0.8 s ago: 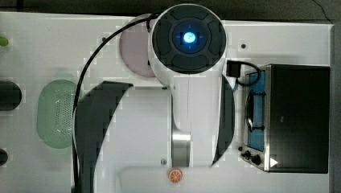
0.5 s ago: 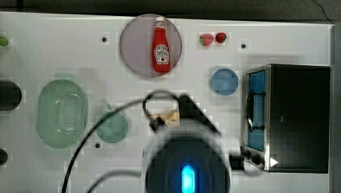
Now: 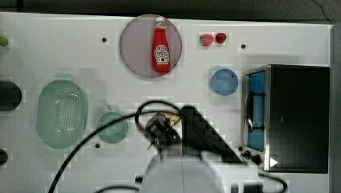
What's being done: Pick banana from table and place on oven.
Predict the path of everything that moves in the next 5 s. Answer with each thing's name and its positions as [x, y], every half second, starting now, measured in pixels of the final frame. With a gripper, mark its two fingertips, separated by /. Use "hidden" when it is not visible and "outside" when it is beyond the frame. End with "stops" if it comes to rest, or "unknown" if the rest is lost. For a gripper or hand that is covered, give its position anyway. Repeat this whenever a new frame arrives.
peeled yellow banana: [166, 118] [166, 118] [166, 118] [166, 118] hidden hidden hidden [193, 76] [244, 86] hidden hidden
gripper: [194, 161]/[166, 128] [188, 126]/[170, 104] [184, 123]/[168, 103] [174, 122]/[161, 104] [172, 129]/[163, 115] [172, 120]/[167, 114] [169, 116]/[165, 110] [186, 96]/[179, 85] [243, 96]/[238, 85] [303, 134]/[297, 124] [316, 132]/[302, 118]

